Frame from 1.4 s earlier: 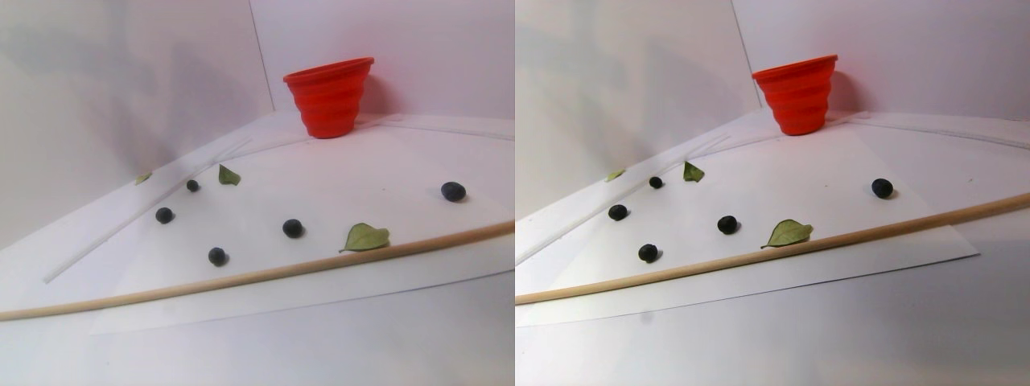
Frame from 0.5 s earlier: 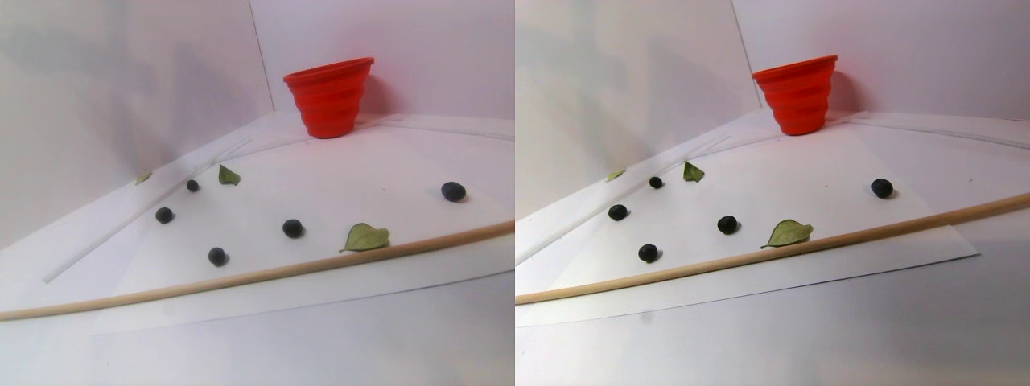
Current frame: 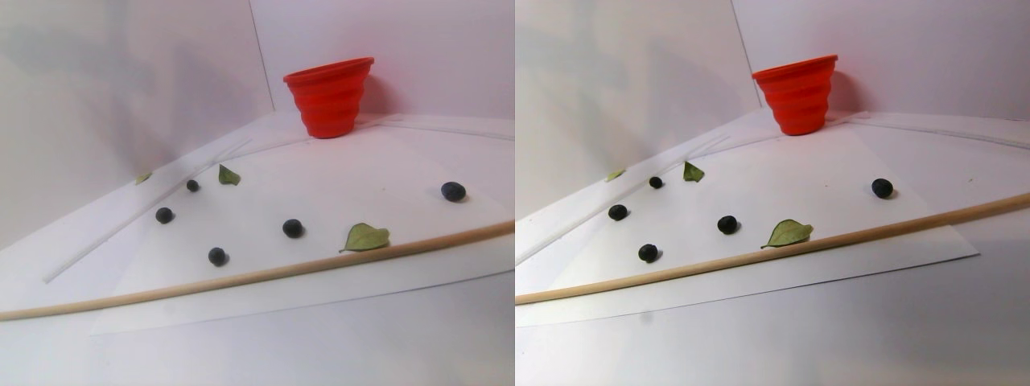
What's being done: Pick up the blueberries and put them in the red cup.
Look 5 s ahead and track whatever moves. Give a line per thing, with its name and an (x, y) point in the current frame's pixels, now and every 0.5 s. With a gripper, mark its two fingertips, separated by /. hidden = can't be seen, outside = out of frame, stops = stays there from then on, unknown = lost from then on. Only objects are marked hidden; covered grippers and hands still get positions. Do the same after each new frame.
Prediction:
black gripper with pink fingertips: outside outside outside outside outside (256, 29)/(306, 21) (262, 66)/(313, 59) (272, 115)/(324, 111) (280, 157)/(332, 154) (275, 185)/(324, 183) (268, 204)/(315, 204)

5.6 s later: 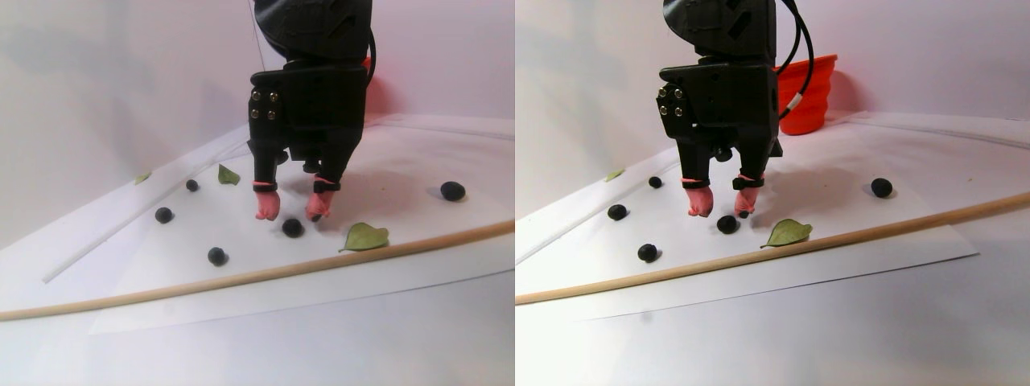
blueberry: (293, 228) (293, 228) (293, 228) (293, 228) (294, 228) (295, 228) (296, 235) (308, 233) (328, 203) (342, 150) (360, 104)
black gripper with pink fingertips: (270, 217)/(314, 217) (270, 224)/(314, 224) (272, 224)/(315, 225) (272, 228)/(313, 227) (275, 228)/(312, 227) (279, 228)/(311, 227) (280, 235)/(312, 232) (292, 233)/(324, 231) (312, 203)/(344, 200) (325, 152)/(358, 147) (344, 108)/(375, 101)

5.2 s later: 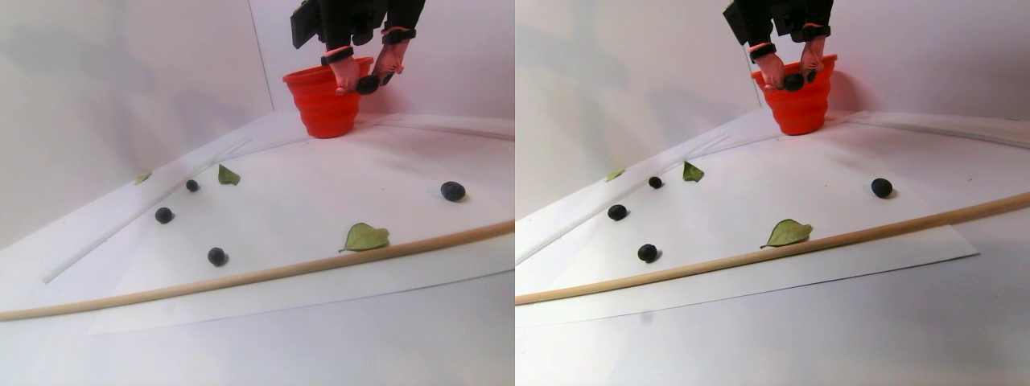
blueberry: (367, 85) (373, 75) (371, 60) (364, 42) (341, 42) (335, 50) hidden hidden hidden hidden hidden
black gripper with pink fingertips: (351, 90)/(381, 82) (358, 80)/(386, 71) (357, 65)/(383, 54) (351, 47)/(375, 35) (328, 47)/(352, 35) (321, 56)/(344, 46) (318, 60)/(345, 48) (321, 53)/(350, 42) (335, 39)/(367, 26) (352, 43)/(388, 29) (375, 48)/(417, 32)

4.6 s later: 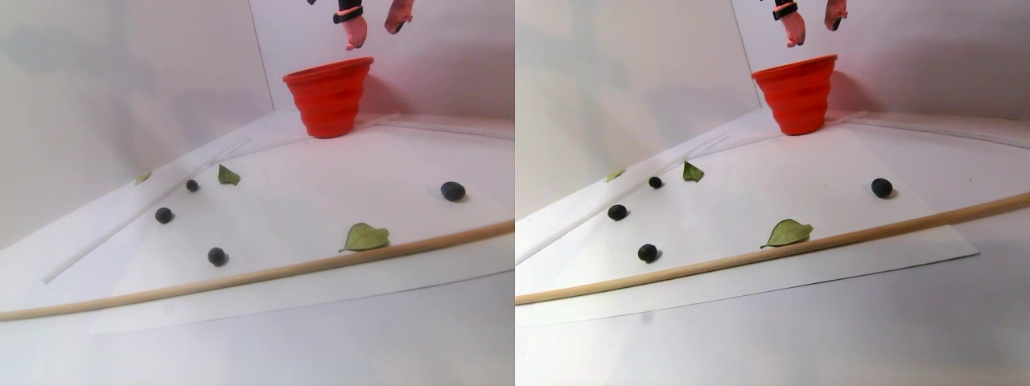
black gripper with pink fingertips: (356, 45)/(393, 31) (380, 48)/(423, 32) (401, 64)/(450, 47) (410, 96)/(463, 80) (417, 129)/(472, 113) (423, 154)/(480, 140) (433, 170)/(488, 158) (434, 180)/(489, 168) (434, 188)/(489, 178) (431, 192)/(486, 184) (432, 194)/(483, 186)

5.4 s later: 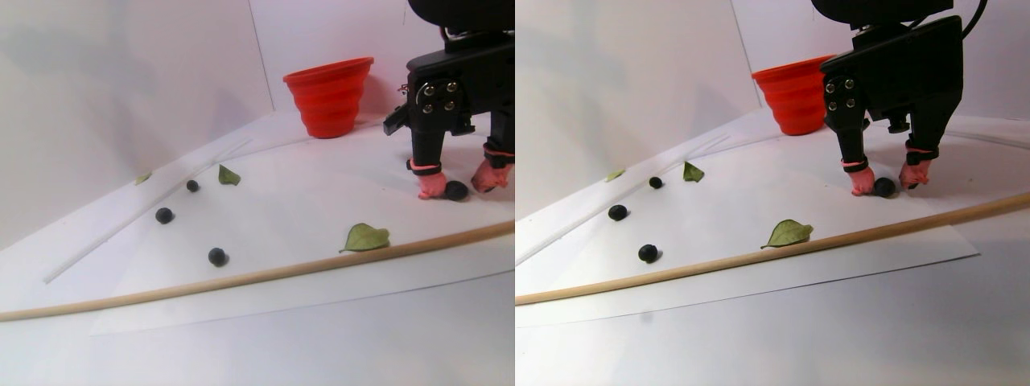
blueberry: (455, 190) (462, 190) (452, 162) (442, 135) (431, 108) (411, 88) (390, 68) (372, 52) (356, 43) (341, 33) (332, 27)
black gripper with pink fingertips: (435, 195)/(481, 188) (443, 193)/(480, 188) (433, 167)/(469, 160) (423, 140)/(458, 131) (414, 114)/(447, 103) (394, 95)/(426, 84) (375, 76)/(404, 65) (358, 60)/(385, 49) (343, 49)/(369, 39) (328, 39)/(352, 29) (316, 36)/(341, 26)

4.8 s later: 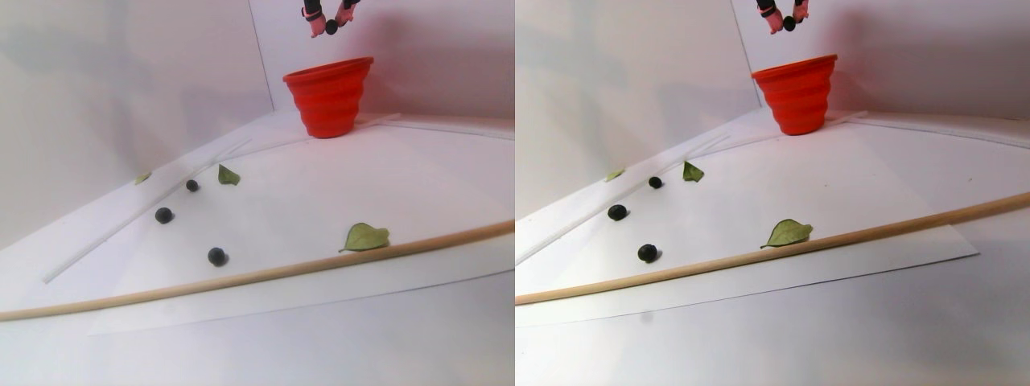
black gripper with pink fingertips: (319, 32)/(343, 23) (312, 41)/(338, 32) (304, 46)/(332, 38) (284, 41)/(314, 33) (257, 52)/(287, 46) (227, 63)/(260, 60) (200, 78)/(234, 76) (189, 105)/(222, 102) (177, 133)/(210, 129) (172, 155)/(203, 149) (175, 168)/(204, 161)

